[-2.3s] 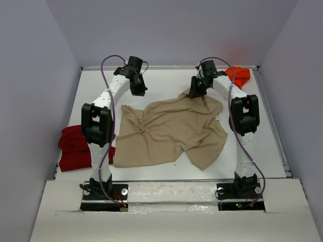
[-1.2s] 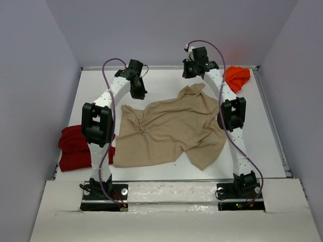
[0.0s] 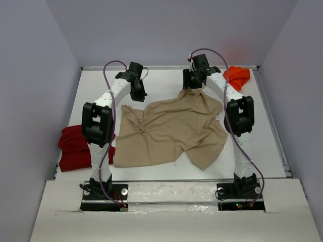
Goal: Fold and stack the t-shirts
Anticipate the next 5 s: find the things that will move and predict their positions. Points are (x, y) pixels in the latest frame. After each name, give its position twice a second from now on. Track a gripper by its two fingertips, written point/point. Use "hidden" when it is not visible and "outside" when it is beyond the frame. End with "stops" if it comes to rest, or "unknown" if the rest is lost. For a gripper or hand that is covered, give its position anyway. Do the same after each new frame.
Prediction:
robot's left gripper: (143, 101)/(143, 101) (142, 93)/(143, 93) (142, 93)/(143, 93) (142, 93)/(143, 93) (143, 93)/(144, 93) (142, 99)/(143, 99) (143, 99)/(144, 99) (144, 99)/(144, 99) (144, 100)/(144, 100) (144, 98)/(144, 98) (141, 99)/(141, 99)
robot's right gripper: (183, 89)/(190, 88) (192, 87)/(200, 87) (187, 91)/(194, 91) (186, 88)/(191, 88) (186, 92)/(186, 92) (184, 81)/(184, 81) (169, 87)/(181, 81) (174, 86)/(186, 81) (193, 79)/(193, 79) (197, 101)/(197, 101) (206, 99)/(206, 99)

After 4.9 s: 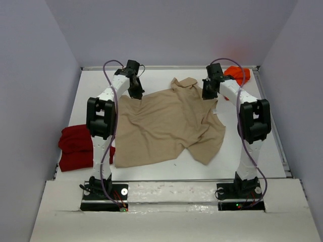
robot's left gripper: (141, 99)/(141, 99) (140, 101)/(140, 101) (138, 102)/(138, 102) (136, 100)/(136, 100) (137, 97)/(137, 97) (133, 94)/(133, 94) (134, 101)/(134, 101) (133, 91)/(133, 91) (131, 99)/(131, 99) (131, 102)/(131, 102) (122, 98)/(122, 98)
robot's right gripper: (205, 99)/(205, 99) (209, 101)/(209, 101) (216, 102)/(216, 102) (226, 101)/(226, 101) (225, 101)/(225, 101) (211, 89)/(211, 89) (201, 83)/(201, 83) (200, 89)/(200, 89) stops

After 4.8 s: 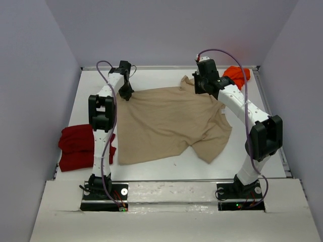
tan t-shirt: (173, 123) (169, 119) (165, 116) (165, 115) (165, 115) (165, 116) (165, 116) (166, 117) (167, 120) (168, 122) (168, 123)
robot's left gripper: (127, 100)/(127, 100) (117, 94)/(117, 94) (129, 93)/(129, 93) (131, 81)/(131, 81) (143, 96)/(143, 96) (142, 95)/(142, 95) (142, 100)/(142, 100) (144, 103)/(144, 103) (144, 107)/(144, 107) (146, 108)/(146, 108) (146, 106)/(146, 106)
robot's right gripper: (198, 88)/(198, 88) (196, 92)/(196, 92) (191, 108)/(203, 107) (198, 128)/(210, 129) (198, 151)/(207, 156) (190, 150)/(199, 153) (192, 149)/(192, 149) (197, 150)/(197, 150) (211, 150)/(211, 150) (206, 153)/(206, 153) (190, 155)/(206, 162)

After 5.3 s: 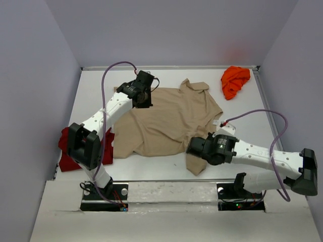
tan t-shirt: (168, 123) (168, 123) (168, 123) (168, 123) (168, 123) (170, 124) (178, 124) (181, 125) stops
robot's left gripper: (147, 106)/(147, 106) (148, 107)/(148, 107) (148, 107)/(148, 107) (148, 107)/(148, 107) (149, 106)/(149, 106) (149, 108)/(149, 108) (149, 110)/(149, 110) (148, 111)/(148, 111) (148, 112)/(148, 112) (149, 105)/(149, 105) (147, 114)/(147, 114)
robot's right gripper: (205, 147)/(205, 147) (204, 135)/(217, 140) (209, 140)/(220, 147) (209, 145)/(218, 152) (213, 139)/(213, 139) (222, 135)/(222, 135) (236, 125)/(236, 125) (228, 125)/(236, 132) (232, 107)/(245, 115) (221, 110)/(234, 116) (215, 126)/(227, 132)

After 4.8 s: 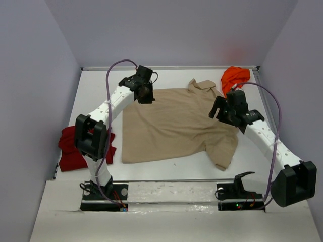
robot's left gripper: (151, 103)/(151, 103) (142, 120)/(142, 120) (135, 132)/(135, 132) (131, 136)/(131, 136) (143, 112)/(143, 112) (143, 109)/(143, 109) (139, 110)/(140, 110) (141, 104)/(142, 104) (141, 99)/(142, 99) (137, 90)/(138, 90) (134, 89)/(135, 88)
robot's right gripper: (211, 114)/(224, 119) (215, 135)/(227, 142) (211, 146)/(223, 154) (212, 141)/(225, 148) (203, 116)/(217, 121) (198, 111)/(212, 114) (195, 114)/(209, 115) (196, 112)/(209, 113) (200, 106)/(214, 108) (202, 88)/(214, 91) (210, 85)/(221, 88)

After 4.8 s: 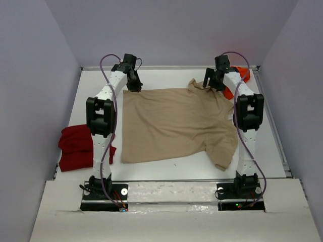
robot's left gripper: (138, 91)/(139, 91) (132, 89)/(133, 89) (133, 92)/(134, 91) (132, 91)/(133, 90) (133, 91)/(134, 90) (133, 91)/(134, 90) (133, 91)/(134, 90) (133, 90)/(134, 90) (122, 88)/(128, 85) (121, 95)/(127, 93) (122, 89)/(128, 87)
robot's right gripper: (206, 87)/(217, 90) (214, 78)/(225, 81) (210, 85)/(220, 87) (206, 78)/(218, 78) (209, 78)/(219, 79) (207, 85)/(215, 86) (209, 86)/(216, 87) (212, 86)/(212, 86) (212, 85)/(212, 85) (214, 80)/(214, 80) (213, 71)/(213, 71)

